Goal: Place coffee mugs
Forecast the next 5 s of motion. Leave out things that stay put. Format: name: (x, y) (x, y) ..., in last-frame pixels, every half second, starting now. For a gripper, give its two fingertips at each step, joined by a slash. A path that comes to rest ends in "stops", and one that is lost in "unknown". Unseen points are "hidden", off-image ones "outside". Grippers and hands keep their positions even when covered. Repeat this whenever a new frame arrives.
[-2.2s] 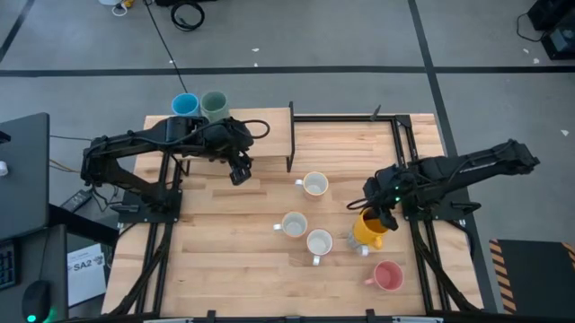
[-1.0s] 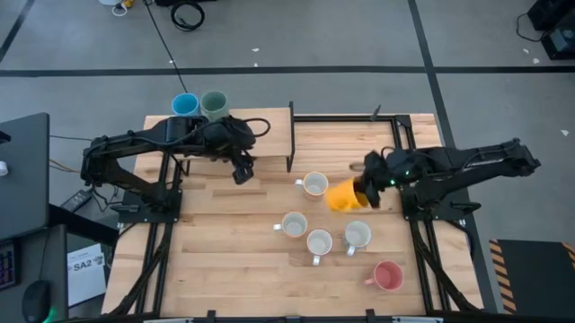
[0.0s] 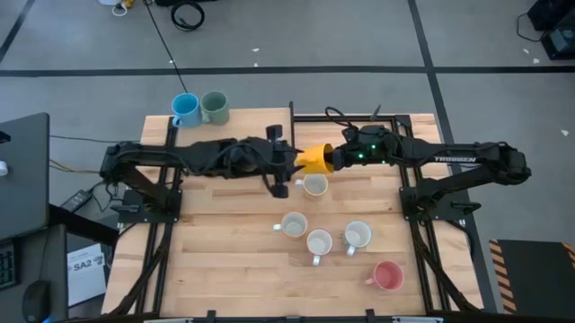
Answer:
yellow mug: (315, 159) (314, 160) (313, 160) (313, 160) (313, 159) (313, 159) (311, 155) (308, 146) (294, 128) (274, 122) (267, 121)
robot's left gripper: (304, 153)/(305, 164) (310, 155)/(311, 166) (312, 154)/(314, 165) (311, 155)/(312, 161) (311, 157)/(312, 160) (311, 157)/(312, 160) (310, 154)/(310, 157) (304, 144)/(305, 147) (287, 125)/(288, 128) (264, 114)/(266, 116) (264, 120)/(267, 122)
robot's right gripper: (319, 157)/(320, 157) (316, 159)/(317, 159) (316, 159)/(317, 159) (316, 159)/(317, 158) (316, 159)/(317, 158) (316, 159)/(317, 158) (314, 157)/(317, 155) (321, 143)/(324, 140) stops

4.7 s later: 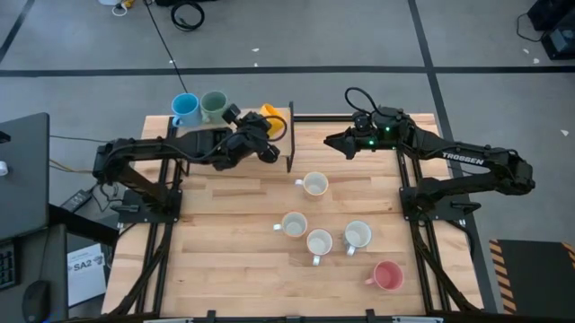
yellow mug: (268, 121) (267, 121) (259, 119) (251, 115) (246, 113) (245, 113) stops
robot's left gripper: (264, 119)/(266, 121) (260, 119)/(262, 121) (249, 122)/(251, 124) (242, 121)/(244, 122) (233, 119)/(235, 121) (233, 119)/(236, 121) (231, 119)/(238, 122) (227, 115)/(234, 118) (228, 115)/(235, 117) (231, 115)/(238, 118) (246, 136)/(253, 141)
robot's right gripper: (323, 142)/(326, 139) (323, 142)/(326, 139) (323, 141)/(326, 138) (323, 141)/(326, 138) (323, 141)/(326, 138) (323, 141)/(326, 138) (323, 141)/(326, 138) (323, 141)/(326, 138) (323, 143)/(325, 140) (323, 143)/(325, 140) (324, 166)/(323, 162)

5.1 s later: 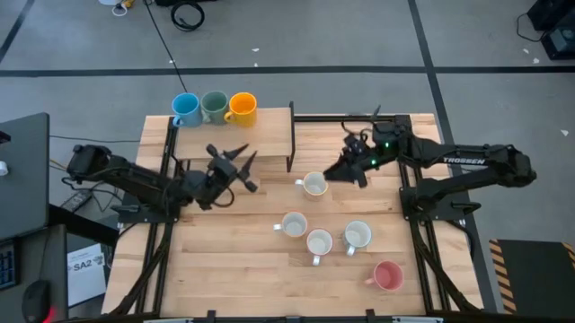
pink mug: (386, 275) (386, 275) (386, 275) (386, 275) (386, 275) (386, 275) (386, 275) (386, 275) (386, 275) (385, 275) (362, 256)
robot's left gripper: (250, 145)/(257, 151) (255, 161)/(260, 168) (255, 161)/(260, 168) (255, 161)/(260, 168) (255, 161)/(260, 168) (255, 161)/(260, 168) (255, 161)/(260, 168) (255, 161)/(260, 168) (255, 161)/(260, 168) (255, 161)/(260, 168) (264, 173)/(268, 181)
robot's right gripper: (325, 180)/(323, 176) (357, 245)/(355, 238) (383, 265)/(383, 257) (389, 274)/(390, 265) (385, 277)/(387, 268) (384, 275)/(386, 266) (374, 260)/(373, 249) (384, 266)/(383, 255) (385, 268)/(385, 259) (390, 267)/(390, 265) (369, 255)/(369, 253)

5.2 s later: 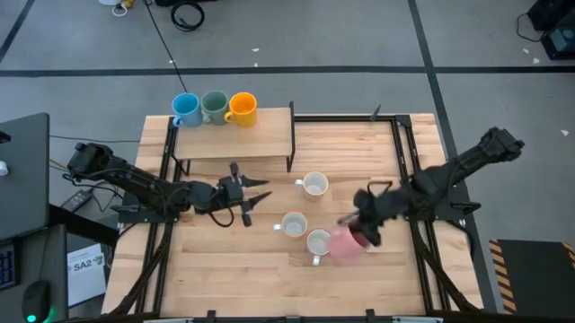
pink mug: (348, 243) (314, 194) (305, 184) (304, 184) (307, 191) stops
robot's left gripper: (270, 183)/(272, 192) (274, 186)/(275, 196) (292, 175)/(293, 185) (296, 173)/(297, 182) (293, 186)/(294, 195) (299, 180)/(300, 188) (301, 183)/(303, 191) stops
robot's right gripper: (347, 230)/(347, 229) (315, 184)/(315, 182) (303, 171)/(303, 170) (303, 177)/(303, 175) (309, 187)/(310, 186) (313, 190)/(313, 189) stops

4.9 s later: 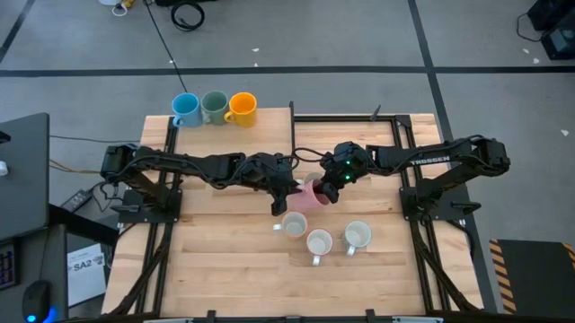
pink mug: (309, 196) (308, 195) (305, 171) (285, 129) (273, 119) stops
robot's left gripper: (301, 187)/(301, 190) (301, 186)/(301, 189) (295, 163)/(296, 166) (273, 127)/(275, 129) (266, 123)/(268, 124) (269, 120)/(271, 122) (267, 127)/(269, 128) (267, 134)/(269, 135) (267, 138)/(271, 140) (263, 134)/(269, 138) (257, 125)/(265, 129)
robot's right gripper: (312, 192)/(313, 188) (314, 186)/(315, 181) (324, 151)/(326, 146) stops

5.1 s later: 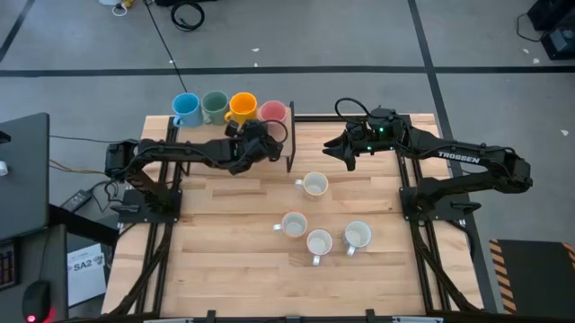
robot's left gripper: (258, 124)/(266, 128) (258, 119)/(266, 122) (259, 119)/(267, 123) (272, 139)/(278, 145) (275, 199)/(276, 209) (267, 222)/(267, 232) (273, 227)/(273, 236) (277, 220)/(278, 229) (279, 224)/(280, 231) stops
robot's right gripper: (322, 151)/(324, 146) (322, 151)/(324, 146) (322, 151)/(324, 146) (322, 148)/(325, 142) (322, 148)/(324, 143) (320, 171)/(320, 164) (320, 189)/(320, 181) stops

